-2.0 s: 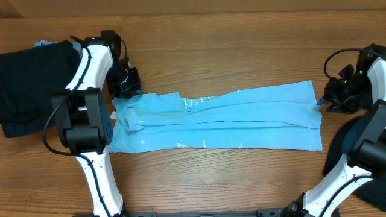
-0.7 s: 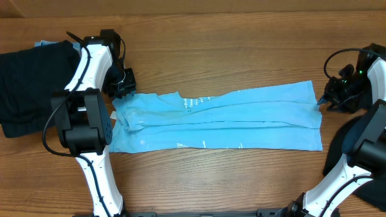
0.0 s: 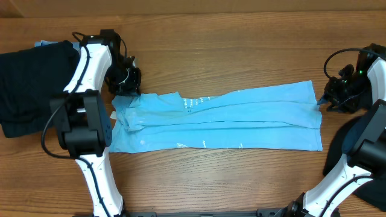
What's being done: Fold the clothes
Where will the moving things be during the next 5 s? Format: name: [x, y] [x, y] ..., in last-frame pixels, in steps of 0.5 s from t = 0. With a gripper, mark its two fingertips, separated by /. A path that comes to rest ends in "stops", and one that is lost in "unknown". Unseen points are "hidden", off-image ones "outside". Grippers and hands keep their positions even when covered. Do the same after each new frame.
light blue t-shirt: [221, 121] [221, 121] [221, 121] [220, 121] [220, 121] [220, 121] [217, 121] [220, 121] [201, 123] [194, 124] [194, 124]
robot's left gripper: [140, 94]/[140, 94] [168, 108]/[168, 108] [173, 122]/[173, 122] [135, 113]/[136, 113] [141, 108]/[142, 108] [152, 116]/[152, 116] [151, 117]/[151, 117] [147, 111]/[147, 111] stops
robot's right gripper: [318, 104]/[326, 109] [318, 104]/[326, 109] [318, 104]/[326, 109] [318, 104]/[327, 109] [318, 104]/[327, 110] [311, 113]/[326, 126] [299, 117]/[300, 117] [302, 105]/[303, 106] [236, 118]/[237, 118] [231, 119]/[241, 117] [232, 136]/[240, 135]

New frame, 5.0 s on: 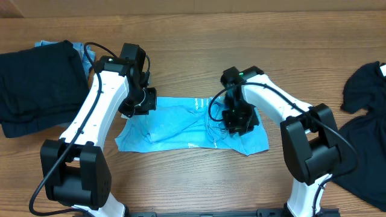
robot's right gripper: [232, 136]/[240, 135] [214, 131]/[223, 127] [219, 109]/[235, 107] [225, 106]/[228, 106] [225, 107]/[236, 108] [224, 105]/[224, 105] [197, 95]/[202, 95] [247, 101]/[257, 101] [211, 148]/[223, 144] [206, 132]/[217, 128] [212, 130]/[214, 129]

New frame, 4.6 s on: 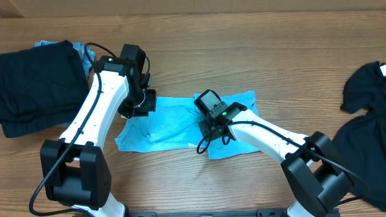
robot's left gripper: [146, 115]/[147, 115] [146, 115]/[147, 115] [146, 115]/[147, 115] [146, 115]/[147, 115] [146, 115]/[147, 115] [146, 114]/[147, 114] [146, 115]/[147, 115] [146, 115]/[147, 115] [144, 117]/[148, 117] [108, 119]/[136, 114] [130, 127]/[149, 123]
robot's right gripper: [209, 130]/[214, 128] [212, 129]/[214, 128] [212, 131]/[216, 129] [212, 113]/[212, 113] [222, 107]/[222, 107] [238, 106]/[239, 106] [215, 105]/[218, 104] [222, 116]/[224, 116] [212, 126]/[219, 122] [274, 87]/[297, 90] [272, 88]/[295, 90]

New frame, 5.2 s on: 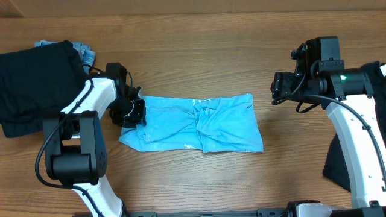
light blue t-shirt: [192, 124] [141, 116] [161, 118] [166, 118] [162, 119] [160, 119] [159, 120] [159, 120] [159, 119] [162, 119] [163, 120]
robot's left gripper: [141, 125]/[144, 124] [91, 107]/[92, 106] [160, 102]/[164, 102] [150, 111]/[158, 110] [147, 102]/[157, 101] [138, 110]/[147, 109] [138, 110]/[147, 109] [138, 111]/[148, 110] [137, 111]/[148, 110] [137, 112]/[147, 111] [136, 114]/[146, 114]
robot's right gripper: [272, 88]/[295, 91] [272, 88]/[295, 91] [272, 88]/[295, 91] [261, 94]/[276, 94] [178, 130]/[187, 122] [171, 123]/[180, 117] [206, 124]/[210, 123] [184, 132]/[193, 122] [174, 134]/[183, 122] [206, 132]/[209, 131] [183, 115]/[193, 106]

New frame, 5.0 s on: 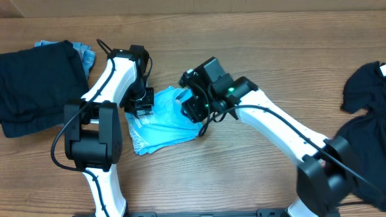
light blue t-shirt: [163, 120] [165, 121] [164, 122] [167, 124] [174, 127] [177, 127] [177, 126] [132, 83] [71, 72] [49, 74] [38, 70]
robot's left gripper: [136, 114]/[146, 114] [136, 115]/[146, 115] [130, 85]/[142, 85] [146, 102]/[162, 108] [155, 126]/[167, 127] [152, 121]/[172, 120] [173, 129]/[173, 129] [116, 83]/[117, 83] [43, 75]/[46, 74] [29, 83]/[31, 82] [8, 82]/[23, 76]
robot's right gripper: [183, 113]/[194, 105] [201, 112]/[201, 112] [205, 117]/[208, 116] [182, 132]/[186, 131] [201, 108]/[208, 108] [202, 110]/[209, 109] [204, 112]/[213, 110] [246, 82]/[258, 82] [248, 89]/[260, 88] stops

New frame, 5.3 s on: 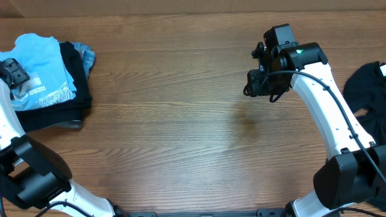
light blue t-shirt: [35, 74] [31, 72] [22, 72] [4, 75] stops
folded black garment: [41, 88] [40, 88] [34, 89] [14, 91] [14, 92] [14, 93] [14, 92] [14, 91] [14, 91] hidden [14, 91]
folded blue jeans: [58, 82] hidden hidden [44, 82] [44, 82] [41, 82] [39, 82] [38, 81] [37, 81] hidden [37, 81]
robot's left gripper: outside/[18, 77] [106, 48]/[106, 48] [81, 95]/[81, 95] [50, 106]/[50, 106] [77, 88]/[77, 88] [81, 86]/[81, 86] [74, 85]/[74, 85] [64, 71]/[64, 71] [101, 65]/[130, 61] [90, 72]/[129, 68] [84, 113]/[125, 111]
robot's right gripper: [248, 91]/[260, 90] [248, 91]/[260, 90] [248, 92]/[260, 90] [248, 92]/[261, 91] [248, 91]/[260, 90] [248, 91]/[260, 90] [248, 92]/[260, 90] [248, 91]/[260, 90] [265, 70]/[293, 75] [322, 77]/[357, 88] [301, 135]/[335, 142]

